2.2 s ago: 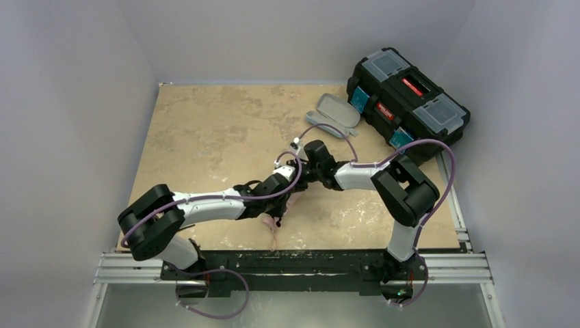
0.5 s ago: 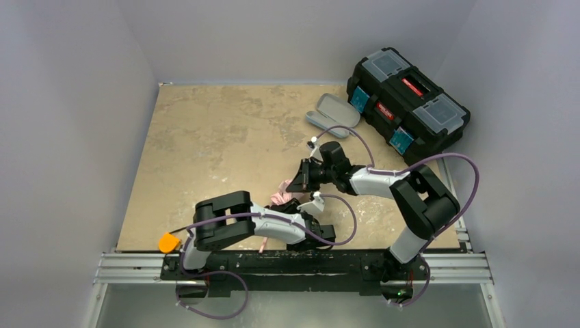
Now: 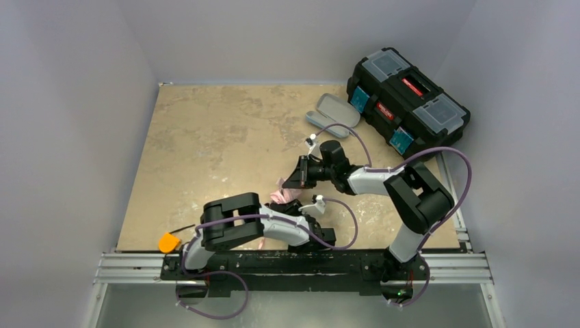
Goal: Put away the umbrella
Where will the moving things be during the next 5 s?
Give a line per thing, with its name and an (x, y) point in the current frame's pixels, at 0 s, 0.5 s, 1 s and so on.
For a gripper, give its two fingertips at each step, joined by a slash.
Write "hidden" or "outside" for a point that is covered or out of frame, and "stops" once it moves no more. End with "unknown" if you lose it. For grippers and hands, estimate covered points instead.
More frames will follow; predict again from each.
robot's left gripper: (273, 207)/(278, 211) (273, 206)/(277, 210) (274, 205)/(278, 210) (274, 204)/(278, 211) (271, 204)/(287, 221) (264, 201)/(287, 212) (279, 210)/(283, 212) (271, 207)/(278, 212) (270, 208)/(275, 213) stops

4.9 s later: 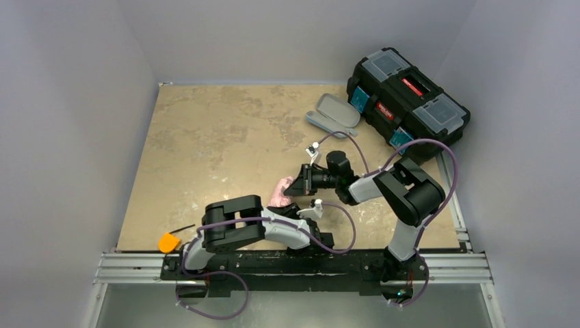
robot's left gripper: (270, 209)/(274, 214) (267, 209)/(271, 214) (262, 209)/(266, 215) (261, 210)/(265, 215) (259, 210)/(265, 215) (261, 211)/(267, 215) (265, 211)/(271, 216) (272, 210)/(291, 221) (273, 204)/(298, 218) (250, 185)/(278, 193) (239, 192)/(267, 198)
robot's right gripper: (283, 192)/(284, 192) (275, 192)/(276, 192) (267, 193)/(269, 192) (263, 193)/(268, 192) (261, 190)/(266, 187) (253, 175)/(266, 168) (275, 157)/(298, 158) (280, 178)/(301, 186) (286, 175)/(306, 185) (288, 183)/(307, 193) (283, 190)/(298, 198)

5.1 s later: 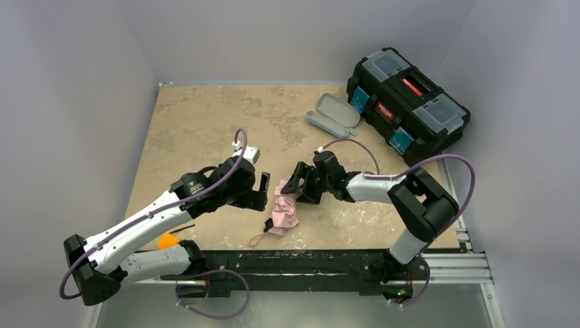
pink folded umbrella: (285, 208) (283, 208) (277, 205) (273, 206) (272, 195) (270, 182) (268, 171) (265, 172) (264, 171) (264, 168) (264, 177)
robot's left gripper: (238, 194)/(266, 201) (236, 197)/(264, 204) (234, 201)/(262, 207) (232, 202)/(259, 207) (226, 189)/(253, 188) (242, 174)/(261, 172) (230, 172)/(250, 170) (213, 179)/(236, 178) (212, 184)/(235, 183) (222, 180)/(245, 184) (244, 163)/(258, 177)
robot's right gripper: (282, 192)/(297, 199) (278, 192)/(291, 198) (276, 194)/(281, 196) (270, 195)/(273, 196) (265, 186)/(268, 186) (261, 173)/(262, 172) (265, 157)/(268, 154) (261, 152)/(265, 147) (259, 172)/(263, 168) (259, 162)/(262, 156) (257, 174)/(258, 168)

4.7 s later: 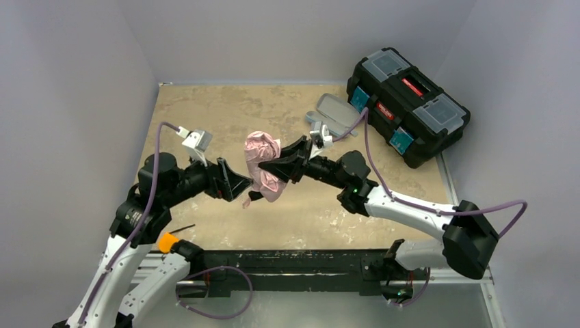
pink folded umbrella: (265, 167) (264, 185) (264, 187) (253, 181) (237, 188) (232, 210) (231, 213) stops
grey clamshell case: (333, 115) (333, 115) (333, 115) (333, 115) (333, 115) hidden hidden (296, 171) (279, 188) (277, 187) (259, 187)
robot's left gripper: (233, 171)/(253, 180) (247, 164)/(258, 178) (255, 174)/(257, 176) (247, 167)/(251, 169) (228, 176)/(232, 178) (220, 201)/(225, 202) (219, 205)/(224, 205) stops
robot's right gripper: (260, 162)/(262, 156) (257, 179)/(257, 173) (256, 182)/(255, 176) (256, 176)/(260, 152) (299, 119)/(324, 116) (311, 125)/(334, 121) (316, 123)/(318, 122) (294, 160)/(314, 145) (303, 179)/(325, 189) (290, 177)/(309, 185) (250, 161)/(270, 158)

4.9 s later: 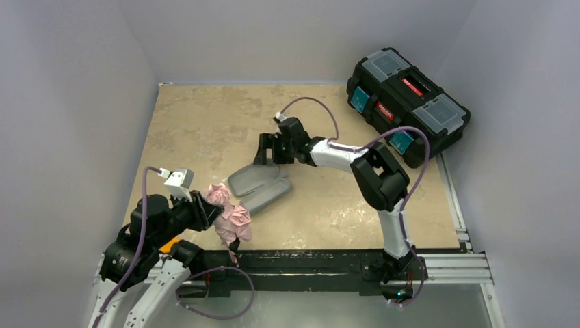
pink folded umbrella: (230, 216) (230, 216) (229, 216) (220, 214) (218, 208) (247, 194) (259, 196) (263, 200) (276, 195) stops
grey clamshell case: (259, 187) (256, 186) (254, 186) (253, 201) (253, 201) (253, 201) (253, 202) (258, 213) (265, 212) stops
robot's left gripper: (218, 206)/(223, 207) (218, 206)/(223, 207) (218, 206)/(223, 207) (210, 203)/(216, 203) (206, 184)/(213, 183) (239, 171)/(244, 169) (251, 173)/(255, 171) (248, 185)/(270, 180) (243, 174)/(270, 171) (224, 194)/(251, 193) (235, 202)/(256, 200)
robot's right gripper: (255, 162)/(274, 161) (266, 156)/(291, 158) (269, 187)/(288, 192) (267, 184)/(273, 183) (270, 178)/(293, 173) (294, 166)/(318, 166) (303, 170)/(325, 171) (299, 172)/(319, 172) (290, 174)/(307, 174) (279, 171)/(292, 171) (275, 173)/(283, 173)

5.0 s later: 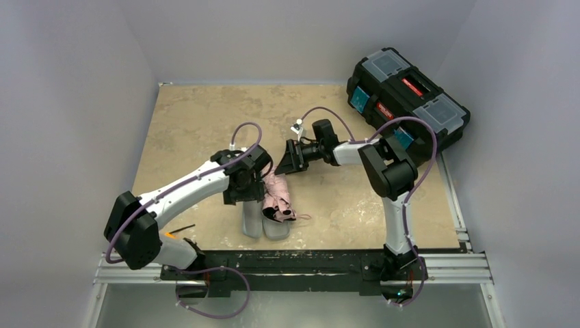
pink folded umbrella: (276, 195) (276, 197) (276, 196) (270, 178) (269, 183) (267, 179) (266, 174) (269, 173) (271, 181) (271, 187) (270, 188)
grey clamshell case: (266, 212) (266, 212) (267, 212) (267, 213) (267, 210) (267, 215) (267, 216) (267, 216) (263, 220) stops
robot's left gripper: (235, 203)/(257, 200) (240, 207)/(256, 205) (247, 206)/(249, 206) (247, 207)/(248, 207) (247, 201)/(249, 201) (249, 206)/(250, 206) (248, 207)/(250, 207) (249, 207)/(250, 207) (247, 210)/(248, 210) (244, 210)/(245, 210) (242, 208)/(243, 208)
robot's right gripper: (275, 173)/(283, 173) (274, 175)/(278, 176) (274, 172)/(275, 172) (271, 154)/(271, 155) (273, 161)/(273, 162) (271, 157)/(271, 157) (271, 149)/(272, 149) (276, 146)/(277, 145) (281, 163)/(282, 162) (281, 168)/(281, 167) (282, 169)/(282, 168)

